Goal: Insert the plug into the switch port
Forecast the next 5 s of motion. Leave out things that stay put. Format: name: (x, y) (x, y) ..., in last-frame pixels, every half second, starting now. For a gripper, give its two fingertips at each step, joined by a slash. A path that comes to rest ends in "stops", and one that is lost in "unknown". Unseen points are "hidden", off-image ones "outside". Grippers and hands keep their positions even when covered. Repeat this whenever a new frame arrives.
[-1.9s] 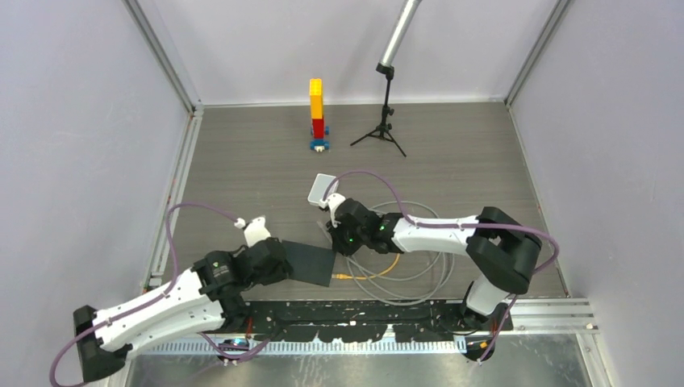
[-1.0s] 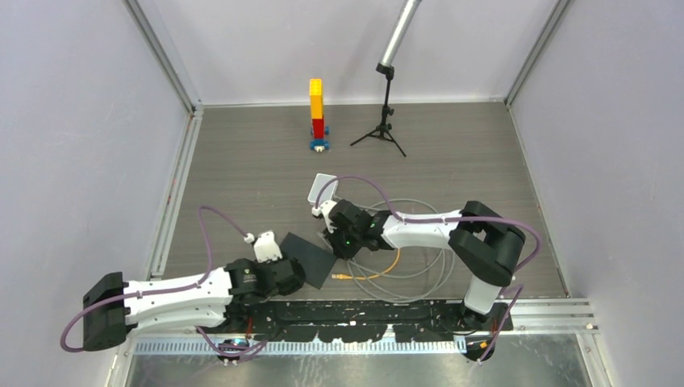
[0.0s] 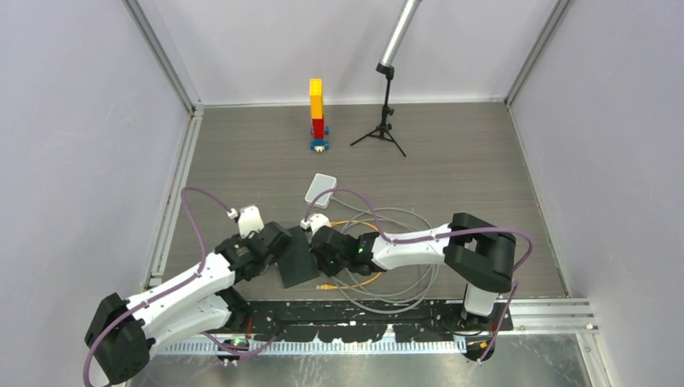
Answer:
robot's left gripper: (254, 257)/(272, 250) (257, 247)/(287, 237) (266, 250)/(286, 240) (262, 255)/(263, 254) (260, 255)/(262, 254) (266, 248)/(267, 247) (267, 234)/(268, 233) (268, 226)/(269, 226) (266, 233)/(267, 232) (275, 225)/(276, 224) (270, 217)/(272, 216)
robot's right gripper: (321, 267)/(322, 266) (349, 248)/(350, 247) (355, 262)/(356, 261) (343, 280)/(344, 279) (344, 284)/(344, 283) (340, 290)/(340, 290) (332, 297)/(332, 296) (340, 292)/(341, 291) (344, 294)/(345, 294) (329, 297)/(329, 296) (339, 292)/(340, 291)

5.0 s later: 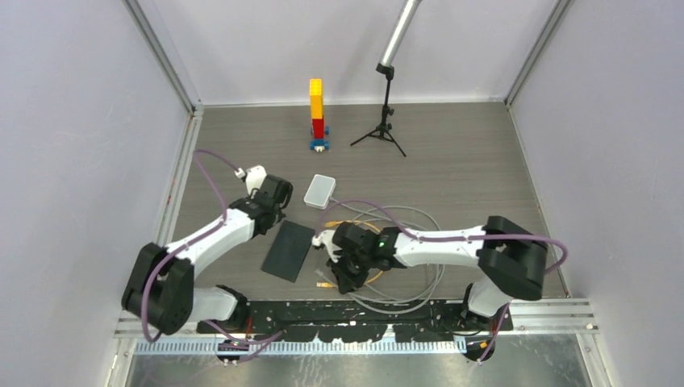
robot's left gripper: (268, 215)/(271, 214) (254, 206)/(262, 203) (267, 193)/(275, 192) (307, 193)/(325, 192) (326, 200)/(342, 198) (357, 217)/(365, 217) (363, 214)/(364, 214) (364, 221)/(365, 222) (372, 238)/(372, 239) (368, 230)/(369, 236) (349, 194)/(369, 205)
robot's right gripper: (342, 290)/(343, 290) (352, 265)/(352, 264) (346, 261)/(346, 261) (350, 235)/(351, 234) (360, 233)/(361, 232) (361, 230)/(361, 229) (362, 230)/(363, 229) (362, 246)/(371, 226) (353, 256)/(355, 238) (352, 254)/(352, 254) (354, 227)/(354, 227)

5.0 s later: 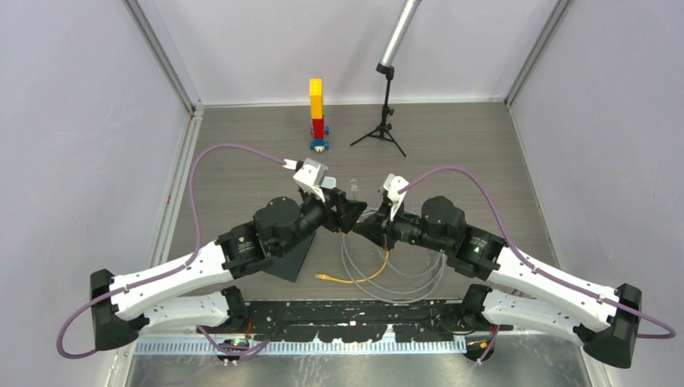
robot's left gripper: (347, 193)/(366, 202) (362, 197)/(363, 198) (360, 226)/(361, 227) (372, 242)/(372, 243) (358, 212)/(369, 229) (348, 208)/(361, 221) (348, 208)/(359, 218) (364, 214)/(369, 219) (374, 230)/(374, 231) (378, 250)/(378, 251) (367, 220)/(374, 241)
robot's right gripper: (355, 226)/(355, 226) (357, 223)/(358, 222) (358, 250)/(362, 231) (349, 260)/(349, 252) (349, 238)/(349, 238) (357, 231)/(357, 231) (357, 230)/(357, 230) (357, 230)/(357, 230) (359, 252)/(363, 234) (365, 264)/(364, 256) (363, 246)/(363, 246)

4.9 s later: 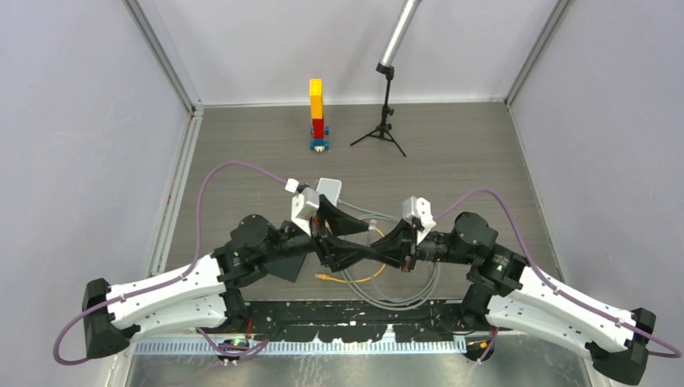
robot's left gripper: (371, 226)/(376, 248) (362, 210)/(373, 221) (360, 205)/(370, 212) (361, 199)/(369, 203) (362, 198)/(369, 201) (362, 197)/(364, 198) (366, 208)/(367, 209) (379, 234)/(379, 236) (380, 233)/(381, 246) (377, 235)/(377, 236) (379, 243)/(379, 244)
robot's right gripper: (362, 250)/(362, 250) (362, 234)/(362, 234) (362, 227)/(362, 227) (361, 216)/(361, 216) (359, 216)/(359, 216) (358, 217)/(358, 217) (356, 235)/(364, 219) (362, 254)/(363, 242) stops

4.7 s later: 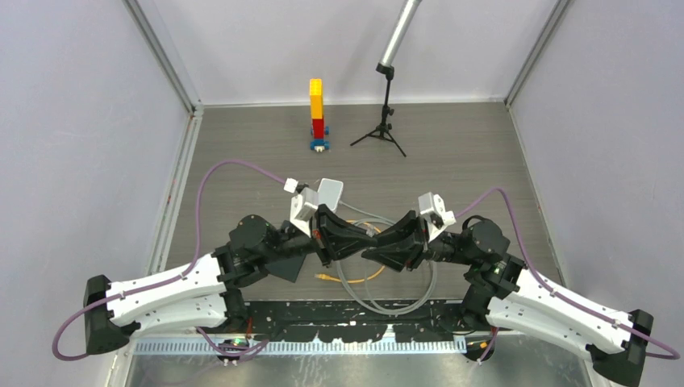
coiled grey cable with plug: (387, 262) (387, 262) (388, 262) (396, 262) (401, 263) stops
robot's left gripper: (377, 237)/(377, 239) (379, 244)/(379, 245) (366, 224)/(370, 257) (328, 202)/(350, 221) (341, 188)/(358, 193) (345, 199)/(360, 197) (354, 203)/(362, 202) (359, 204)/(360, 203) (357, 209)/(358, 209) (357, 212)/(359, 212) (351, 209)/(353, 209)
robot's right gripper: (362, 252)/(362, 242) (361, 256)/(360, 249) (360, 240)/(360, 240) (366, 220)/(366, 220) (367, 221)/(367, 221) (368, 218)/(368, 218) (366, 218)/(366, 218) (367, 220)/(367, 219) (360, 234)/(368, 218) (356, 236)/(360, 225) (355, 238)/(359, 230)

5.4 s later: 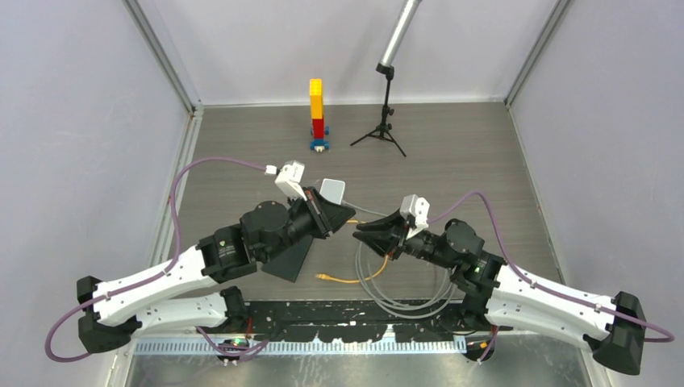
coiled grey cable with plug: (404, 265) (404, 265) (403, 263) (403, 263) (403, 263) (403, 263) (402, 263) (400, 263) (390, 266) (380, 272) (377, 274)
robot's left gripper: (352, 210)/(354, 210) (355, 212)/(356, 212) (337, 206)/(339, 206) (330, 195)/(350, 194) (357, 216)/(370, 219) (361, 211)/(373, 215) (360, 213)/(366, 216) (359, 214)/(360, 215) (353, 198)/(354, 199) (355, 208)/(355, 209) (356, 213)/(356, 214)
robot's right gripper: (354, 231)/(357, 225) (354, 226)/(354, 226) (355, 227)/(355, 227) (382, 220)/(395, 215) (401, 216)/(416, 213) (399, 218)/(414, 214) (397, 220)/(412, 216) (396, 223)/(411, 216) (383, 236)/(395, 214) (346, 238)/(352, 213) (343, 239)/(344, 212)

